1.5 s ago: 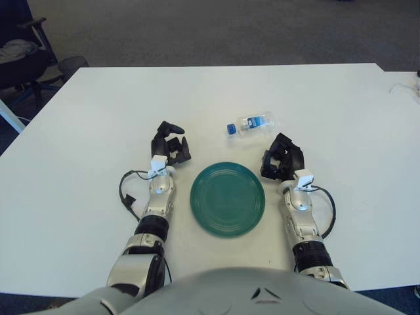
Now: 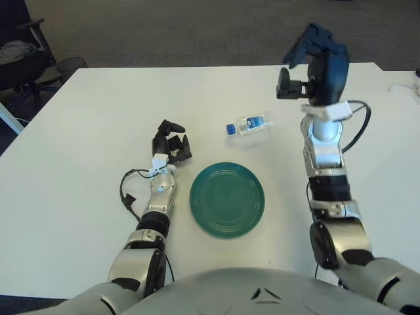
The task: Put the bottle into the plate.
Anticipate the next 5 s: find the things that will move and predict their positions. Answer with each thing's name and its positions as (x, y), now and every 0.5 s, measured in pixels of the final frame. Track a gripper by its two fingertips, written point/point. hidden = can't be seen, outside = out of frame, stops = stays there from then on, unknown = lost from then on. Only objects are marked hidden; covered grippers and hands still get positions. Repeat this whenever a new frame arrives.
clear plastic bottle with blue cap: (251, 124) (251, 124) (251, 124) (251, 124) (251, 124) (251, 124) (251, 124) (251, 124) (251, 124) (247, 124) (242, 126)
right gripper: (284, 68)/(284, 63) (278, 91)/(267, 68) (273, 114)/(250, 74) (273, 132)/(240, 82) (275, 135)/(246, 90) (271, 138)/(246, 97) (268, 140)/(244, 101) (266, 143)/(242, 105) (263, 146)/(240, 109) (258, 149)/(235, 110) (252, 150)/(230, 111)

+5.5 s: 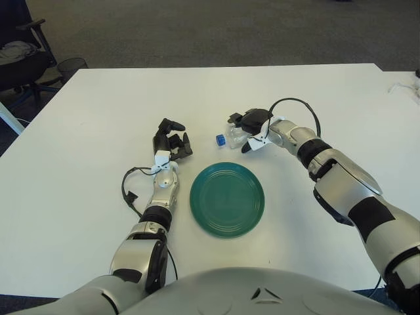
clear plastic bottle with blue cap: (240, 134) (240, 135) (242, 136) (244, 130) (243, 114) (240, 105) (235, 119) (230, 145) (229, 168) (228, 178) (228, 182)
right gripper: (243, 152)/(228, 121) (242, 150)/(234, 125) (244, 149)/(238, 129) (244, 143)/(239, 121) (241, 129)/(237, 103) (236, 122)/(231, 92) (234, 141)/(220, 108) (237, 164)/(213, 134) (241, 178)/(212, 158) (241, 187)/(213, 167) (239, 191)/(213, 171)

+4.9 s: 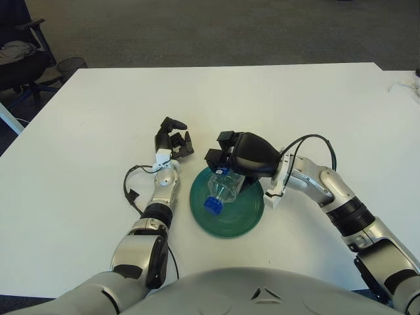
clear plastic bottle with blue cap: (228, 182) (227, 184) (227, 187) (227, 190) (224, 190) (219, 189) (220, 188) (220, 184) stops
right gripper: (240, 190)/(213, 171) (239, 193)/(213, 173) (239, 196)/(213, 176) (239, 199)/(213, 179) (236, 202)/(206, 177) (233, 204)/(193, 167) (236, 205)/(192, 165) (238, 192)/(192, 151) (244, 131)/(226, 76) (270, 74)/(287, 18) (272, 83)/(293, 40)

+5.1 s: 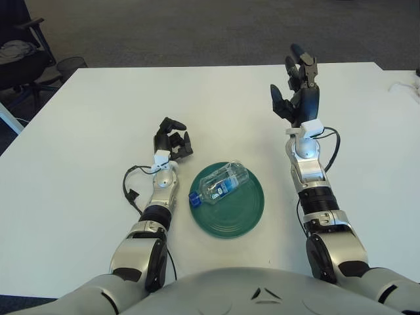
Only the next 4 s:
right gripper: (272, 85)/(293, 45) (276, 105)/(291, 81) (272, 124)/(283, 101) (264, 136)/(275, 116) (253, 147)/(261, 126) (253, 149)/(261, 129) (260, 147)/(264, 133) (264, 147)/(268, 136) (268, 147)/(272, 140)

